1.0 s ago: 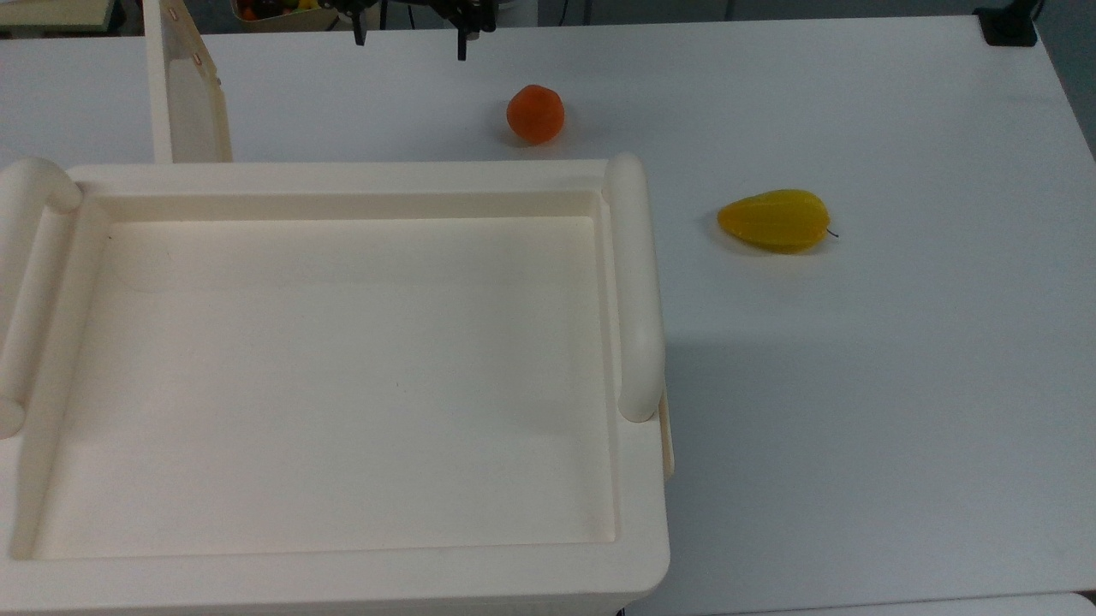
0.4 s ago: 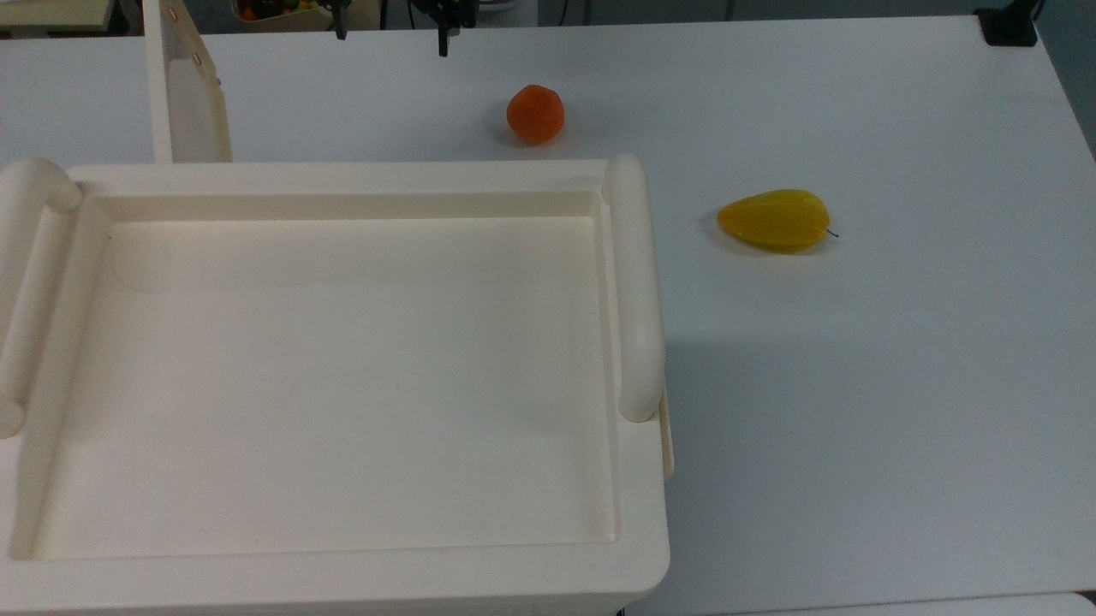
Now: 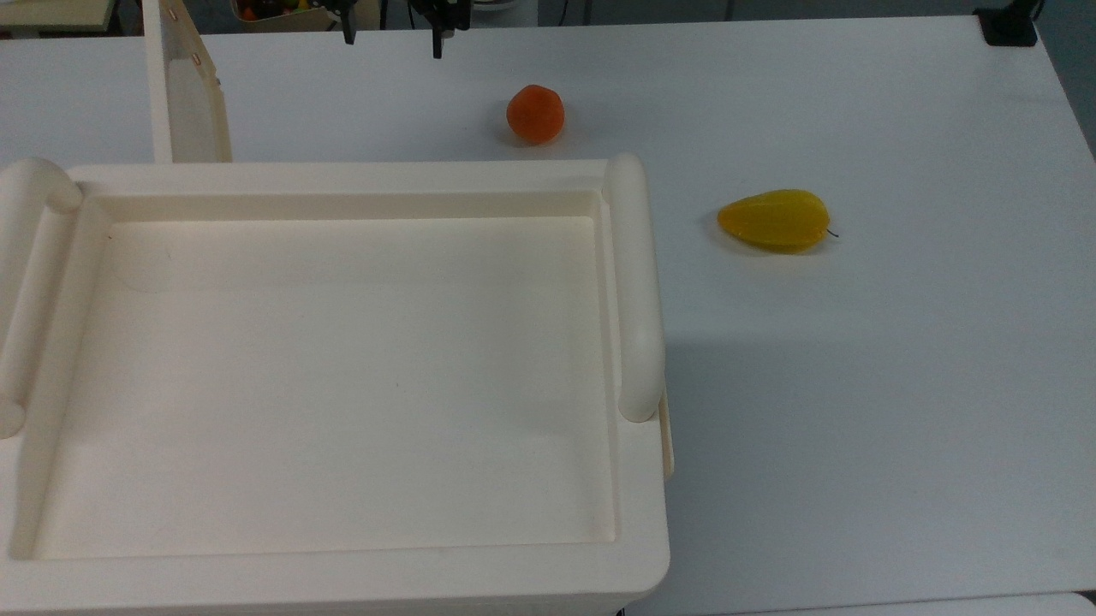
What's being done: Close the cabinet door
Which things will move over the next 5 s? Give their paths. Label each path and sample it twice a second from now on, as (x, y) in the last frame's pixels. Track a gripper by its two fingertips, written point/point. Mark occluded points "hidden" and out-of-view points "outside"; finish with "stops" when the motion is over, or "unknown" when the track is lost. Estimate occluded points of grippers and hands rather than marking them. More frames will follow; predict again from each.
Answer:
cream cabinet door: (194, 130) (194, 130) (194, 130) (194, 130) (194, 130) (194, 130) (220, 133) (321, 152) (363, 181) hidden hidden
gripper: (360, 46)/(439, 57) (401, 58)/(402, 58) (381, 51)/(382, 51) (289, 12)/(290, 12) outside (80, 48)/(81, 48) (166, 83)/(167, 83) (289, 105)/(290, 105) (316, 163)/(317, 163) (318, 204)/(319, 204) (347, 192)/(348, 192)

